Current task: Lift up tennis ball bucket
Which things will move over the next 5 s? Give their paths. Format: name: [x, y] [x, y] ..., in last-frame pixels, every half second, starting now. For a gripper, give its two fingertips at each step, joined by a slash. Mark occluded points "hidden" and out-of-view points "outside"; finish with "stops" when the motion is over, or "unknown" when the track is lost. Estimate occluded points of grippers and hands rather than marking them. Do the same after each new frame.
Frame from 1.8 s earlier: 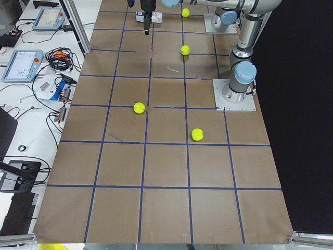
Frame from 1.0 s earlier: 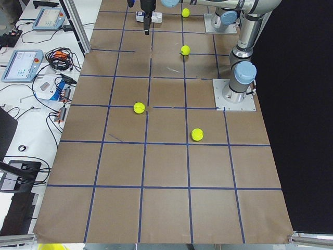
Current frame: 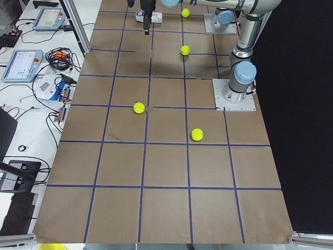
tennis ball can: [149, 17] [149, 17] [149, 17] [149, 17] [145, 17] [140, 16] [134, 16] [131, 23] [130, 37] [129, 46] [129, 48]
robot's right gripper: [143, 1]/outside [144, 12]/[146, 5] [147, 17]/[148, 10] [148, 19]/[149, 12] [150, 22]/[152, 15] [150, 20]/[151, 15] [141, 16]/[139, 11] [135, 27]/[129, 23] [133, 42]/[125, 38] [135, 47]/[126, 44] [139, 47]/[127, 44]

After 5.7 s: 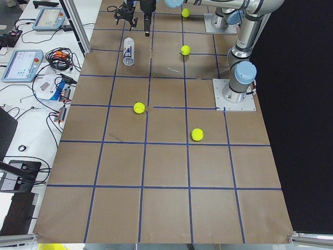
tennis ball can: [129, 52] [129, 52] [129, 52] [129, 52] hidden hidden hidden [123, 41] [121, 41] [120, 44] [122, 48]
robot's left gripper: [147, 36]/[148, 26] [145, 40]/[146, 29] [131, 52]/[132, 41] [122, 58]/[124, 45] [124, 60]/[125, 47] [126, 60]/[126, 47] [126, 56]/[126, 48] [123, 44]/[123, 42] [121, 32]/[121, 31] [120, 33]/[120, 32] [124, 36]/[124, 35]
robot's right gripper: [130, 28]/[118, 22] [133, 12]/[125, 4] outside outside stops

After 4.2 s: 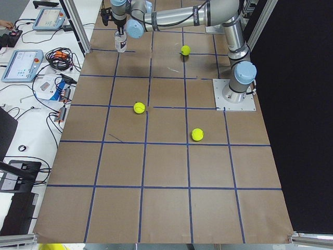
tennis ball can: [121, 41] [120, 46] [124, 50] [128, 54] stops
robot's left gripper: [121, 32]/[121, 31] [121, 34]/[122, 34] [125, 37]/[125, 37] [128, 40]/[129, 40] [127, 40]/[129, 32] [134, 33]/[137, 23] [148, 37]/[150, 27] stops

